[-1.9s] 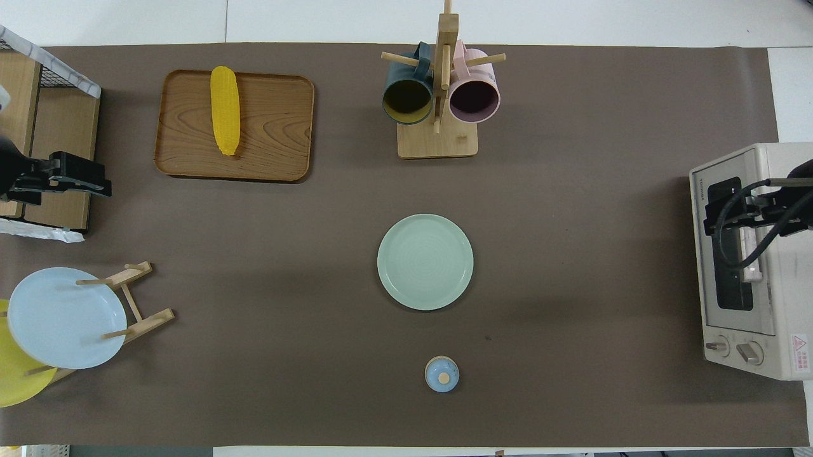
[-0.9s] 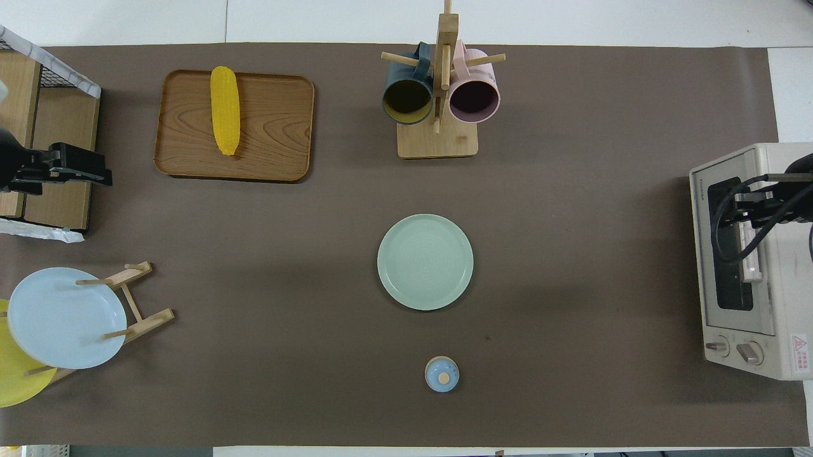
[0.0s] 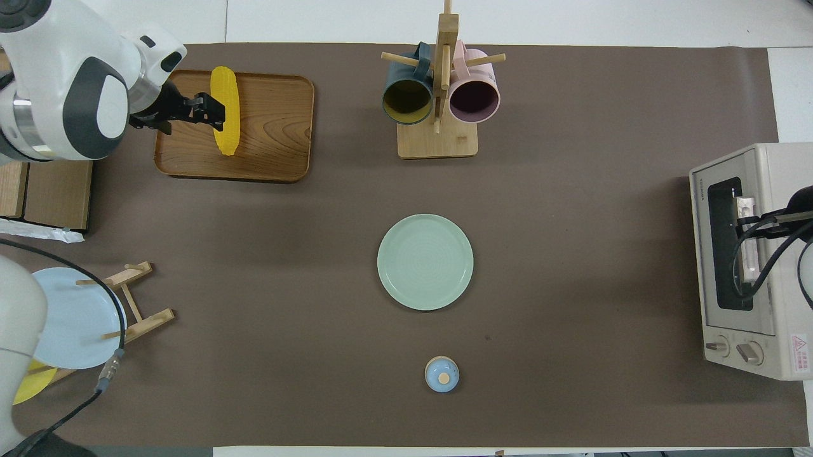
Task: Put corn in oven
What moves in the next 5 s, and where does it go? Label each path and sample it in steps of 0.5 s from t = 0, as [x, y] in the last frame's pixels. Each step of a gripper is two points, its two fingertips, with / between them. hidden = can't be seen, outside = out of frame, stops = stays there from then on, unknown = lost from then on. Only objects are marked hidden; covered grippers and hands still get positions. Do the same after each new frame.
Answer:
yellow corn cob: [225, 110] [225, 110] [225, 110] [225, 110] [227, 108] [264, 138] [379, 222] [426, 266] stops
toaster oven door with glass window: [733, 241] [733, 241] [731, 241] [722, 241] [695, 242] [675, 245] [666, 246] [661, 247] stops
robot's left gripper: [219, 127]/[172, 130] [233, 105]/[189, 109] [245, 109]/[204, 112] [246, 106]/[212, 108] [243, 106]/[219, 108] [270, 122]/[242, 127] [397, 210]/[369, 212] [443, 257]/[416, 257] [441, 258]/[413, 258] [428, 237]/[383, 238] [292, 167]/[238, 179]
robot's right gripper: [742, 233]/[741, 234] [743, 240]/[743, 240] [745, 241]/[745, 242] [729, 243]/[728, 243] [676, 244]/[676, 244] [639, 245]/[638, 245] [623, 245]/[622, 245] [611, 251]/[611, 251] [607, 254]/[606, 254] [552, 254]/[550, 254] [516, 256]/[487, 255]

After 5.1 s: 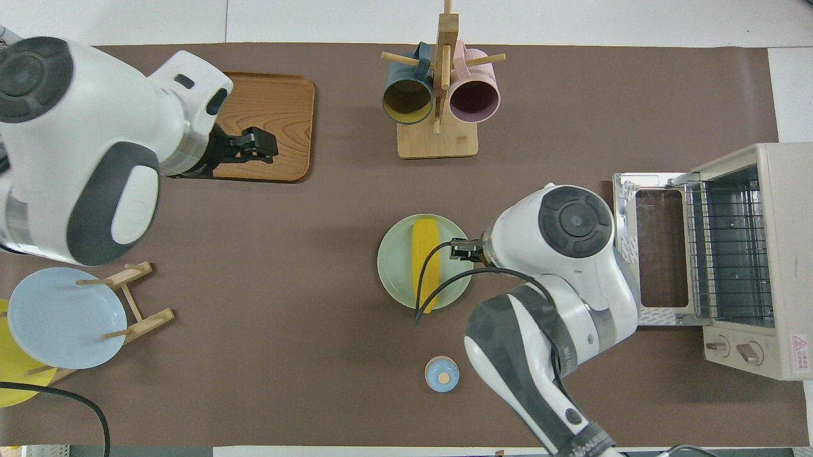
yellow corn cob: [426, 264] [426, 264] [426, 264] [429, 277] [455, 268] [526, 244] hidden hidden hidden [724, 249] hidden
pale green plate: [426, 261] [426, 261] [426, 261] [429, 276] [451, 267] [517, 245] hidden hidden [734, 250] [723, 251] hidden
robot's left gripper: [263, 155]/[208, 169] [156, 169]/[95, 178] [123, 211]/[58, 221] [119, 209]/[53, 220] [121, 202]/[57, 213] [119, 203]/[55, 213] [116, 200]/[52, 210] [113, 206]/[47, 217] stops
robot's right gripper: [499, 259]/[462, 257] [407, 269]/[359, 264] [392, 273]/[363, 271] [394, 283]/[378, 282] [402, 275]/[401, 275] [472, 248]/[470, 249] [584, 275]/[583, 275] [691, 263]/[689, 263] [688, 256]/[687, 256] [701, 256]/[682, 257] [663, 253]/[651, 254]

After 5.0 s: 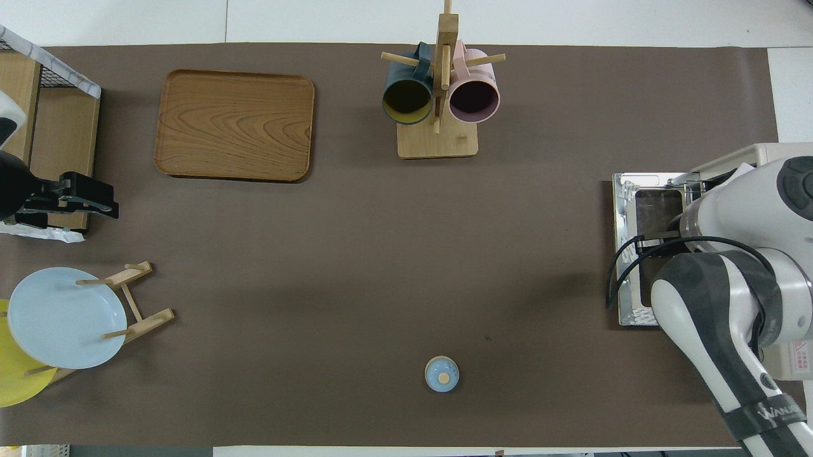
pale green plate: hidden [724, 253] [724, 253] [725, 253] [727, 253] hidden hidden [765, 251] stops
toaster oven door with glass window: [659, 249] [659, 249] [659, 249] [660, 249] [664, 247] [688, 243] [713, 242] [733, 241] stops
robot's right gripper: [661, 253]/[650, 254] [605, 276]/[604, 276] [599, 288]/[598, 288] [608, 292]/[607, 292] [622, 292]/[621, 292] [675, 273]/[674, 273] [742, 279]/[741, 279] [753, 266]/[752, 266] [737, 255]/[716, 257] [756, 240]/[688, 248] [762, 213]/[690, 217]

